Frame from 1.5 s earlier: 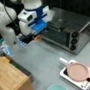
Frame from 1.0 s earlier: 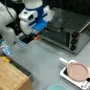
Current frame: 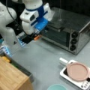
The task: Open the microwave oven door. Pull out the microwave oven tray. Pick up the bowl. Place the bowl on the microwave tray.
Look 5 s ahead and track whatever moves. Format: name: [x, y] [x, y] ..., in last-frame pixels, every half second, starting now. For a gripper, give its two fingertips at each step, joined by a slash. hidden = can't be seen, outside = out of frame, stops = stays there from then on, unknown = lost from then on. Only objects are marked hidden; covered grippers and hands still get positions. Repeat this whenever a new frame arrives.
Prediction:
glass oven door: [54, 34] [54, 34] [54, 34] [54, 34] [54, 34] [54, 34] [54, 34] [54, 34] [54, 34] [53, 35] [51, 36]
gripper: [36, 34]/[45, 27] [39, 31]/[47, 23] [43, 28]/[50, 19] [45, 26]/[52, 17] [47, 24]/[54, 16] [49, 21]/[56, 13] [51, 21]/[58, 13] [52, 23]/[59, 15] [53, 26]/[60, 18] [52, 28]/[58, 20] [49, 33]/[54, 23]

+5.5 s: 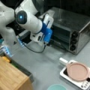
glass oven door: [49, 40] [47, 43] [47, 47] [47, 49] stops
gripper: [47, 39]/[52, 29] [45, 46]/[48, 36] [43, 52]/[47, 41] [40, 57]/[44, 46] [41, 56]/[44, 45] [44, 49]/[46, 38] [48, 47]/[47, 36] [50, 44]/[47, 34] [50, 43]/[46, 33] [52, 42]/[47, 33] [52, 41]/[47, 32]

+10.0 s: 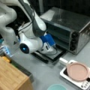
metal oven tray: [60, 34] [60, 34] [60, 34] [60, 34] [60, 34] [60, 34] [60, 34] [60, 34] [60, 34] [58, 35] [57, 36]
gripper: [52, 42]/[47, 32] [50, 43]/[46, 33] [54, 40]/[50, 31] [56, 38]/[52, 29] [57, 39]/[54, 29] [57, 39]/[54, 30] [59, 39]/[55, 29] [58, 37]/[56, 31] [57, 36]/[57, 34] [54, 39]/[54, 37] [52, 40]/[52, 39]

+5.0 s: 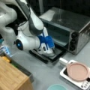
metal oven tray: [57, 36] [55, 38] [54, 38] [55, 38] stops
gripper: [52, 40]/[52, 39] [50, 42]/[49, 40] [49, 43]/[49, 41] [49, 43]/[49, 41] [49, 46]/[47, 38] [45, 50]/[45, 39] [42, 50]/[43, 40] [38, 46]/[42, 35] [36, 44]/[42, 34] [34, 46]/[42, 37] [35, 51]/[44, 41]

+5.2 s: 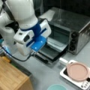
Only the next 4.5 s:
gripper: [35, 55]/[45, 45] [33, 66]/[45, 55] [34, 79]/[46, 66] outside/[44, 84] outside/[48, 88] outside outside outside outside outside

